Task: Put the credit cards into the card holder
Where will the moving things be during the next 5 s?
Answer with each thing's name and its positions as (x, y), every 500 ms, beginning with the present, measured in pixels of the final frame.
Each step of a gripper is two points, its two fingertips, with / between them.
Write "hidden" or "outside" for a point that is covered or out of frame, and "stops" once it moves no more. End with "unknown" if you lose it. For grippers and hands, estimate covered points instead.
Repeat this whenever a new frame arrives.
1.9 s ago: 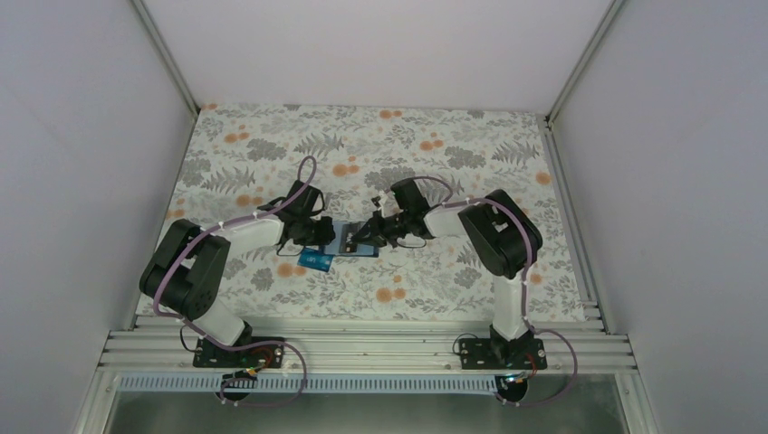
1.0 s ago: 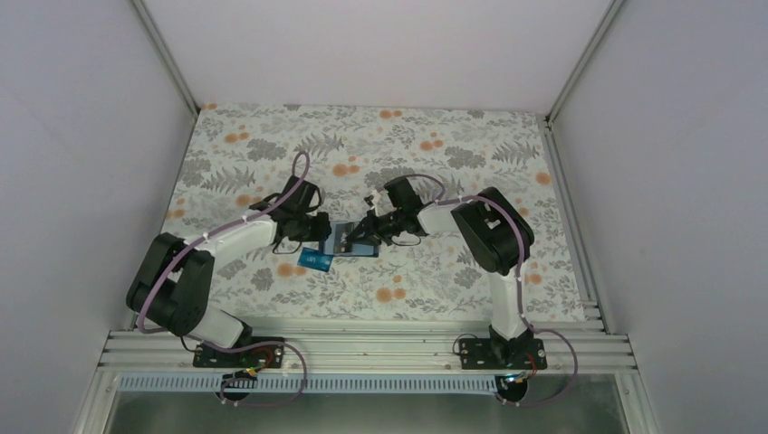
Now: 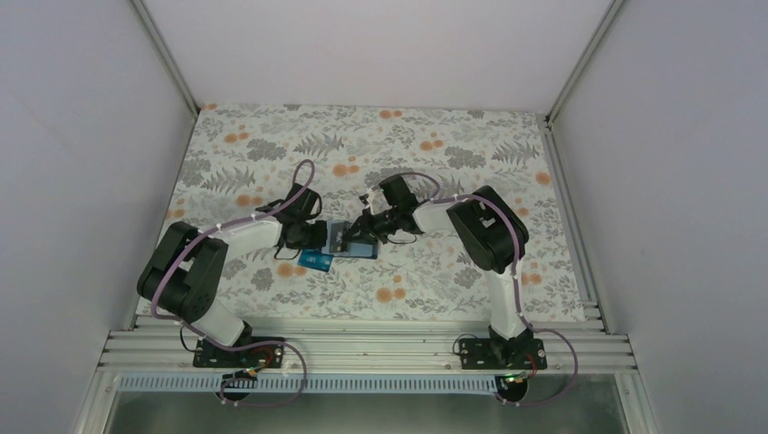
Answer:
robot's left gripper: (321, 240)/(322, 240) (322, 240)/(322, 240) (322, 240)/(322, 240) (322, 240)/(322, 240) (322, 240)/(322, 240) (321, 240)/(321, 240) (317, 239)/(318, 239) (313, 227)/(314, 227) (338, 230)/(338, 230) (349, 237)/(349, 237) (352, 240)/(352, 240)
robot's right gripper: (343, 239)/(344, 240) (340, 239)/(341, 239) (338, 241)/(339, 241) (338, 241)/(340, 243) (336, 242)/(344, 247) (337, 240)/(355, 248) (350, 235)/(372, 239) (372, 234)/(393, 238) (372, 237)/(390, 241) (370, 243)/(386, 247) (368, 233)/(385, 237)

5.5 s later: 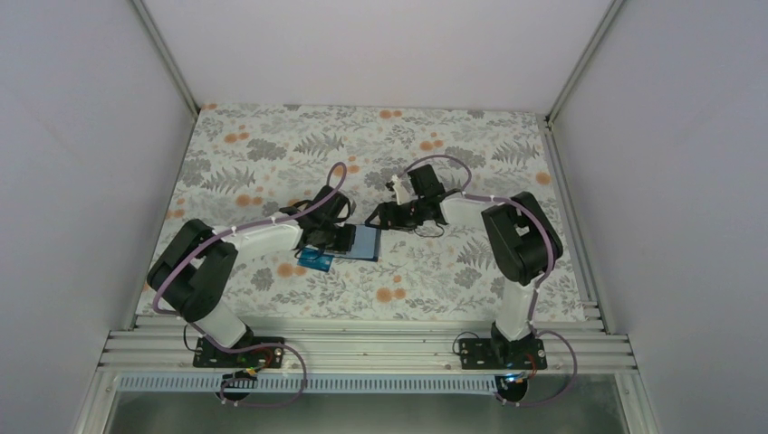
robot's right gripper: (367, 223)/(382, 225) (365, 225)/(377, 227) (368, 228)/(375, 230) (372, 234)/(374, 234) (365, 233)/(368, 234) (356, 239)/(360, 240) (357, 239)/(361, 239) (359, 234)/(362, 234) (373, 236)/(377, 237) (372, 243)/(375, 244) (369, 245)/(370, 245)

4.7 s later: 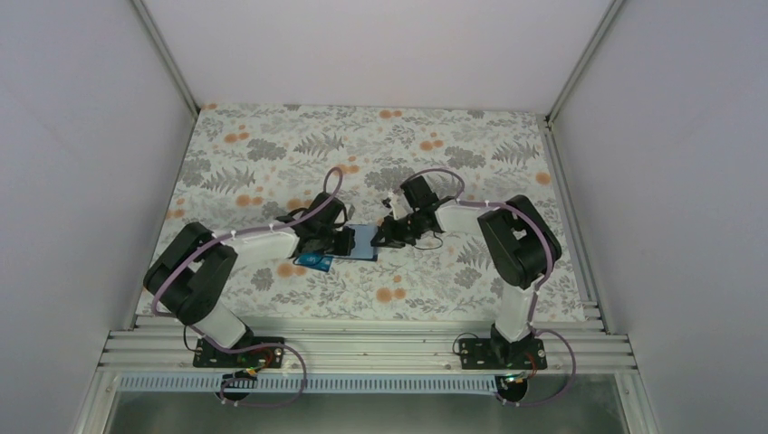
blue credit card: (316, 260) (316, 260) (316, 260) (316, 260) (316, 260) (316, 260) (318, 263) (326, 268) (340, 272) (346, 273) (347, 274)
robot's left gripper: (354, 245)/(354, 245) (341, 235)/(342, 235) (322, 230)/(322, 230) (316, 229)/(317, 229) (304, 252)/(306, 252) (308, 245)/(310, 245) (310, 242)/(313, 242) (316, 264)/(320, 264) (335, 277)/(338, 277) (328, 265)/(339, 265) (334, 252)/(345, 252)
robot's right gripper: (372, 244)/(374, 244) (361, 239)/(362, 239) (333, 230)/(334, 230) (311, 233)/(320, 236) (327, 240)/(339, 240) (350, 261)/(363, 260) (355, 264)/(367, 262) (363, 273)/(376, 271) (370, 283)/(385, 282) (361, 260)/(376, 259) (362, 260)/(377, 259)

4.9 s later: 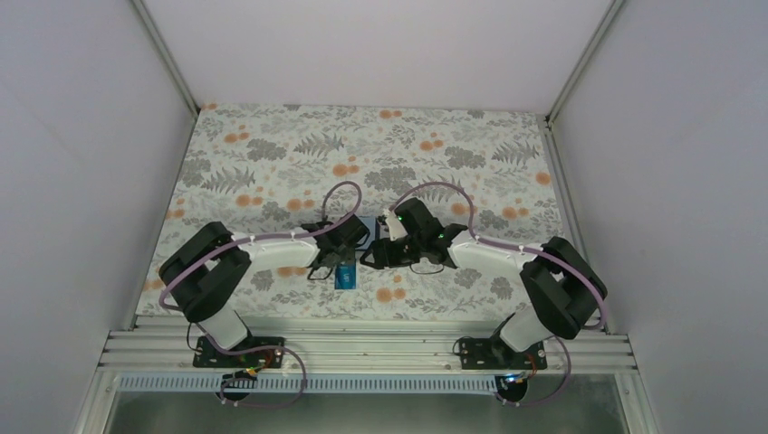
blue credit card: (346, 273) (353, 279) (363, 288) (373, 300) (373, 301) (374, 305) (374, 313) stops
robot's left gripper: (333, 252)/(344, 252) (341, 261)/(351, 262) (348, 275)/(358, 276) (355, 289)/(365, 292) (358, 278)/(369, 281) (373, 285)/(383, 289) (375, 299)/(385, 303) (374, 291)/(384, 295) (355, 293)/(365, 296) stops
robot's right gripper: (361, 260)/(376, 259) (368, 270)/(383, 269) (381, 289)/(396, 288) (386, 297)/(401, 298) (388, 297)/(403, 298) (390, 305)/(407, 305) (391, 311)/(407, 311) (391, 320)/(408, 325) (383, 323)/(398, 332) (377, 320)/(390, 328) (376, 321)/(382, 325)

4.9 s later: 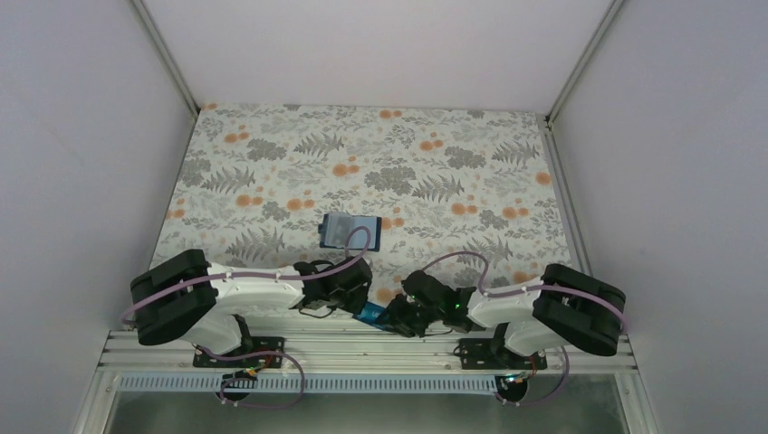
blue credit card: (372, 315) (370, 313) (374, 263) (386, 209) (385, 168) (381, 156) (380, 151) (378, 152) (370, 158) (346, 186) (346, 216)
robot's left gripper: (358, 297)/(366, 300) (359, 296)/(367, 298) (344, 267)/(357, 269) (341, 210)/(355, 208) (364, 179)/(373, 176) (368, 161)/(373, 159) (372, 161)/(375, 159) (376, 159)/(377, 157) (373, 161)/(373, 161) (344, 192)/(344, 192) (344, 223)/(344, 223)
robot's right gripper: (376, 321)/(383, 327) (375, 321)/(376, 321) (375, 281)/(376, 282) (392, 217)/(392, 218) (387, 179)/(387, 180) (384, 170)/(384, 171) (384, 166)/(384, 166) (382, 167)/(382, 168) (377, 166)/(378, 171) (386, 201)/(394, 205) (387, 233)/(394, 235)

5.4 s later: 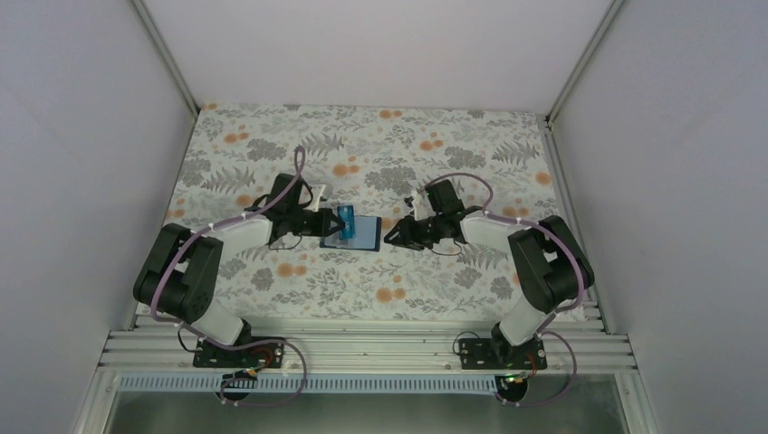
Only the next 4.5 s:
blue credit card: (346, 222) (344, 225) (346, 227) (349, 228) (348, 229) (349, 230) (350, 231) (351, 235) (351, 241) (345, 242)
robot's left gripper: (343, 225)/(343, 225) (343, 227)/(343, 227) (345, 229)/(345, 229) (348, 230)/(348, 230) (348, 232)/(348, 232) (348, 233)/(348, 232) (350, 233)/(350, 232) (352, 237)/(352, 237) (352, 242)/(352, 242) (345, 243)/(345, 243)

